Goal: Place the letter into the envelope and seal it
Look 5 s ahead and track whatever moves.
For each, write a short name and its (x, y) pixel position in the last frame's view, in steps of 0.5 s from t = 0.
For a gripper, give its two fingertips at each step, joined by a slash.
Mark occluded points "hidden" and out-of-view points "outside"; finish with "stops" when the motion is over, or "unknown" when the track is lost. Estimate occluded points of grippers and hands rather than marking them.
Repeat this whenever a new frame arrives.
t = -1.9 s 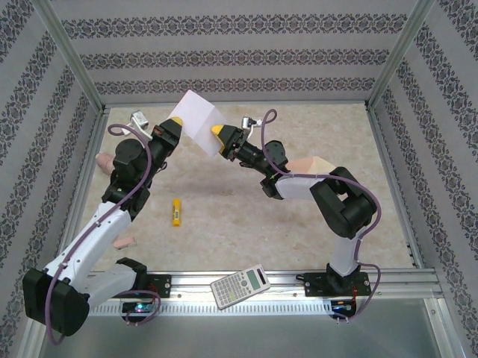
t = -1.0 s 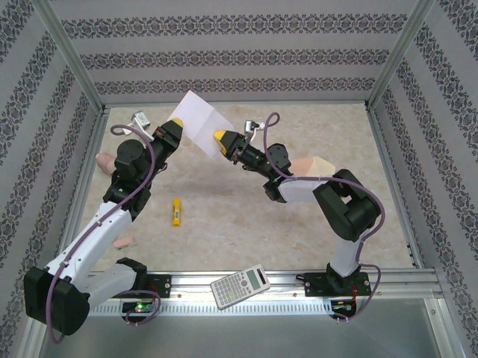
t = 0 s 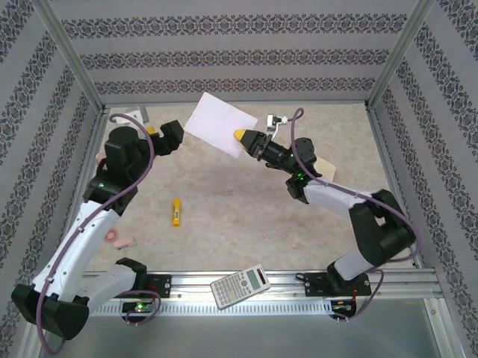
pale lavender letter: (221, 125) (226, 138) (228, 145) (226, 143) (224, 142) (223, 140) (222, 140) (226, 142) (226, 141) (226, 138) (225, 137)
robot's left gripper: (154, 129)/(177, 123) (182, 120)/(204, 126) (204, 145)/(222, 150) (206, 144)/(225, 149) (200, 124)/(219, 131) (206, 136)/(223, 140) (197, 125)/(214, 129) (186, 126)/(204, 132) (203, 140)/(218, 144) stops
robot's right gripper: (235, 133)/(235, 134) (242, 148)/(243, 148) (242, 148)/(242, 148) (240, 142)/(240, 143) (239, 146)/(239, 146) (237, 144)/(237, 144) (237, 145)/(237, 145) (242, 146)/(242, 146) (240, 144)/(241, 145) (235, 142)/(235, 142) (235, 139)/(235, 140)

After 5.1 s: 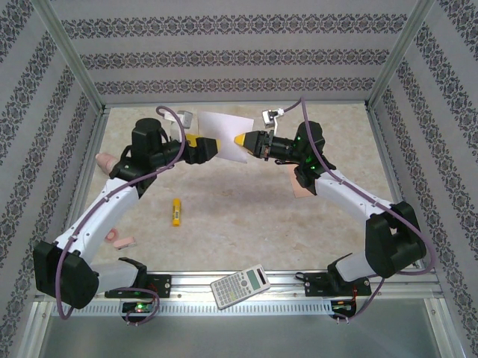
robot's left gripper: (203, 139)/(219, 143) (186, 127)/(203, 133) (199, 136)/(209, 141) (204, 136)/(207, 138) (205, 135)/(205, 135) (202, 128)/(202, 128) (203, 129)/(203, 129) (200, 131)/(205, 133) (179, 125)/(191, 130) (206, 146)/(217, 148) (211, 144)/(219, 146)
robot's right gripper: (235, 140)/(235, 140) (242, 141)/(242, 141) (241, 144)/(241, 145) (238, 147)/(238, 147) (242, 143)/(243, 147) (245, 143)/(245, 145) (244, 145)/(244, 145) (245, 143)/(245, 144) (254, 142)/(254, 142) (245, 145)/(245, 145) (243, 142)/(243, 142)

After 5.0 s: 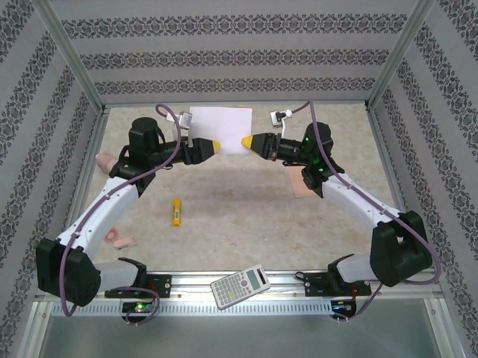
pale lavender letter: (220, 131) (222, 129) (224, 127) (226, 125) (234, 132) (229, 139) (227, 139) (228, 138) (226, 138) stops
robot's left gripper: (211, 144)/(219, 146) (214, 146)/(218, 148) (215, 145)/(218, 147) (217, 144)/(217, 144) (179, 129)/(191, 132) (200, 151)/(213, 153) (211, 141)/(222, 142) (218, 137)/(225, 137) (220, 135)/(225, 135) (220, 142)/(223, 142) (221, 142)/(221, 142)
robot's right gripper: (243, 141)/(243, 142) (245, 139)/(246, 139) (246, 140)/(246, 140) (247, 140)/(247, 141) (252, 142)/(252, 142) (242, 150)/(242, 150) (235, 148)/(235, 148) (234, 148)/(234, 148) (232, 149)/(232, 149) stops

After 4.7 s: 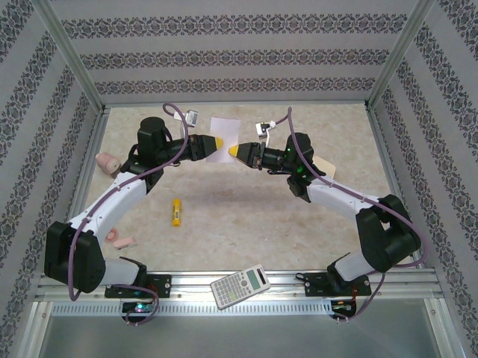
pale lavender letter: (223, 140) (224, 139) (225, 139) (227, 141) (227, 137) (226, 137) (226, 145) (225, 149) (224, 152) stops
robot's left gripper: (220, 142)/(222, 142) (221, 142)/(221, 142) (223, 143)/(224, 143) (224, 143)/(224, 143) (224, 139)/(224, 139) (223, 139)/(223, 139) (212, 128)/(214, 130) (215, 130)/(216, 131) (215, 133)/(215, 133) (212, 131)/(212, 131) (186, 134)/(201, 133)
robot's right gripper: (229, 151)/(230, 151) (232, 148)/(236, 152) (249, 142)/(252, 145) (237, 144)/(238, 143) (235, 144)/(235, 144) (234, 144)/(234, 144) (234, 151)/(234, 151) (233, 156)/(233, 156) (233, 157)/(233, 157) (232, 160)/(232, 160) (231, 165)/(231, 165)

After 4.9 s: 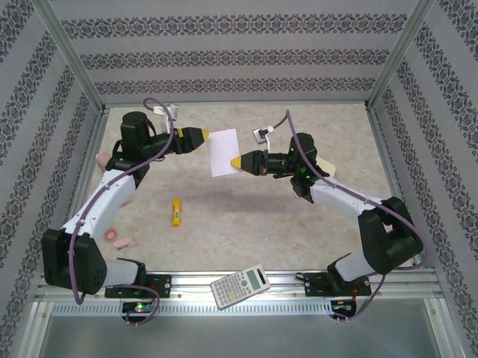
pale lavender letter: (224, 153) (225, 166) (226, 179) (226, 187) stops
peach envelope: (309, 176) (309, 176) (309, 176) (309, 176) (309, 176) (309, 176) (309, 176) (309, 176) (309, 176) (304, 177) (299, 178)
robot's left gripper: (198, 133)/(207, 133) (171, 141)/(192, 139) (171, 150)/(192, 148) stops
robot's right gripper: (232, 163)/(232, 163) (225, 182)/(225, 182) (228, 190)/(228, 191) (228, 190)/(234, 194) (237, 177)/(250, 181) (285, 160)/(302, 167) (303, 162)/(321, 168) (327, 159)/(344, 168) (324, 167)/(336, 174) (326, 167)/(331, 169) (326, 170)/(327, 171)

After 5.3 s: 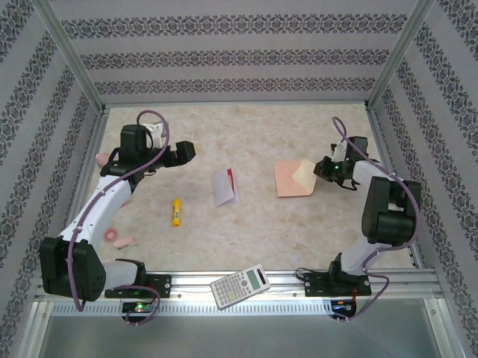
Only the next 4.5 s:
pale lavender letter: (226, 187) (226, 187) (226, 187) (226, 187) (226, 187) (226, 187) (226, 187) (225, 187) (224, 182) (222, 162)
peach envelope: (295, 178) (285, 185) (280, 190) stops
robot's left gripper: (173, 152)/(193, 149) (173, 152)/(193, 149) (173, 152)/(193, 148) (172, 151)/(193, 148) (170, 154)/(191, 151) (165, 156)/(187, 152) (160, 159)/(183, 154) (159, 162)/(181, 156) (159, 162)/(181, 156) (174, 160)/(191, 158)
robot's right gripper: (315, 171)/(316, 171) (303, 178)/(305, 179) (299, 186)/(301, 186) (299, 183)/(302, 184) (285, 154)/(299, 158) (234, 175)/(250, 178) (221, 177)/(237, 181) (219, 186)/(232, 189) (225, 186)/(226, 187) (228, 160)/(228, 160)

